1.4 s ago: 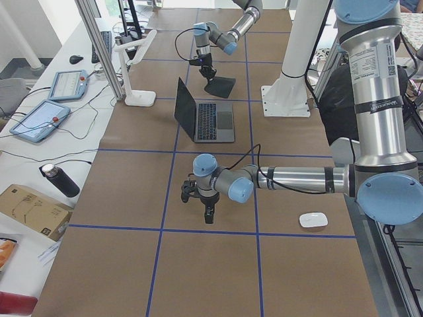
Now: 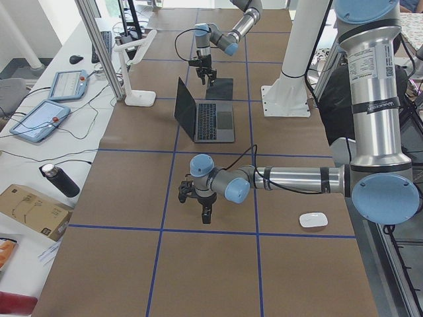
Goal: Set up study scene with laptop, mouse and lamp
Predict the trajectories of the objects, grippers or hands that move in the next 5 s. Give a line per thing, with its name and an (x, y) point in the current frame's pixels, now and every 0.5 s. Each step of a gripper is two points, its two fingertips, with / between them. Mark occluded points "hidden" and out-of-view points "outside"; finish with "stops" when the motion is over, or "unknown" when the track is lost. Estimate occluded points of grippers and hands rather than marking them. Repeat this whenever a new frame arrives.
robot's left gripper: (208, 222)/(211, 203) (207, 220)/(209, 202) (209, 214)/(211, 196) (229, 216)/(229, 196) (256, 226)/(252, 205) (268, 226)/(262, 205) (264, 217)/(258, 198) (274, 217)/(268, 198) (282, 223)/(276, 204) (289, 221)/(283, 202) (297, 219)/(292, 200)
robot's right gripper: (211, 87)/(205, 85) (209, 84)/(198, 81) (200, 74)/(190, 69) (200, 60)/(193, 54) (198, 54)/(194, 47) (198, 52)/(195, 45) stops

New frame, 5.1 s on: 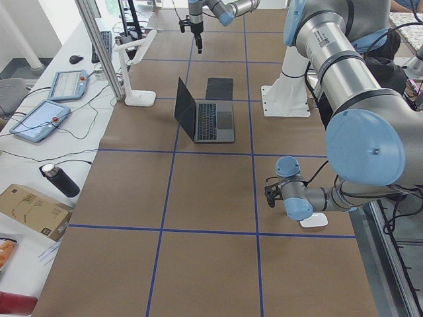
robot's left gripper: (299, 219)/(294, 200) (304, 222)/(300, 204) (307, 229)/(303, 210) (310, 226)/(305, 207) (312, 226)/(308, 207) (315, 227)/(311, 208) (316, 229)/(313, 210) (316, 230)/(313, 211) (317, 229)/(314, 212) (318, 227)/(315, 213) (319, 226)/(316, 213)

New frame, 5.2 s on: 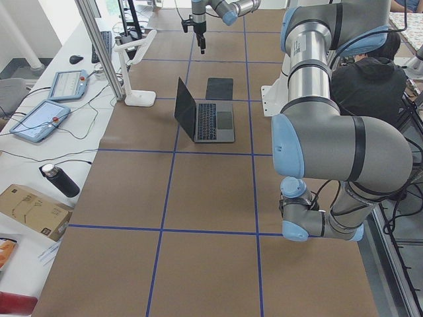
white computer mouse: hidden hidden hidden hidden hidden hidden (237, 79) (230, 79) (222, 80) (217, 81) (218, 83)
robot's left gripper: (319, 224)/(316, 212) (320, 205)/(316, 193) (313, 181)/(308, 169) (295, 152)/(289, 143) (274, 127)/(269, 119) (257, 98)/(252, 91) (242, 85)/(239, 78) (228, 81)/(227, 74) (222, 81)/(221, 75) (220, 87)/(220, 82) (220, 87)/(220, 82)
robot's right gripper: (203, 54)/(200, 47) (203, 54)/(200, 47) (203, 54)/(200, 47) (203, 54)/(200, 47) (203, 54)/(200, 47) (202, 53)/(200, 45) (197, 41)/(197, 34) (196, 34)/(197, 27) stops

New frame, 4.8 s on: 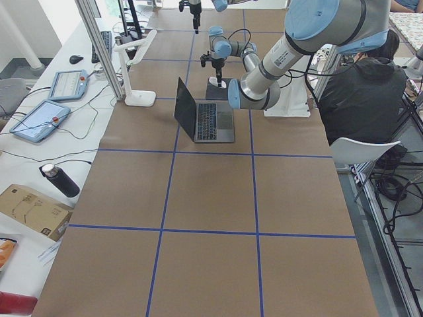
robot's left gripper: (220, 87)/(220, 82) (220, 87)/(220, 82) (221, 87)/(221, 82) (222, 87)/(222, 82) (223, 87)/(223, 80) (221, 81)/(221, 73) (219, 84)/(219, 74) (212, 99)/(212, 87) (202, 124)/(205, 111) (190, 159)/(195, 143) (175, 206)/(183, 186)
robot's right gripper: (198, 34)/(199, 27) (197, 34)/(199, 27) (197, 34)/(199, 27) (197, 34)/(199, 27) (197, 34)/(199, 27) (196, 30)/(197, 24) (195, 29)/(197, 22) (196, 25)/(197, 18) (201, 19)/(201, 12) (203, 13)/(203, 7) (207, 9)/(207, 3)

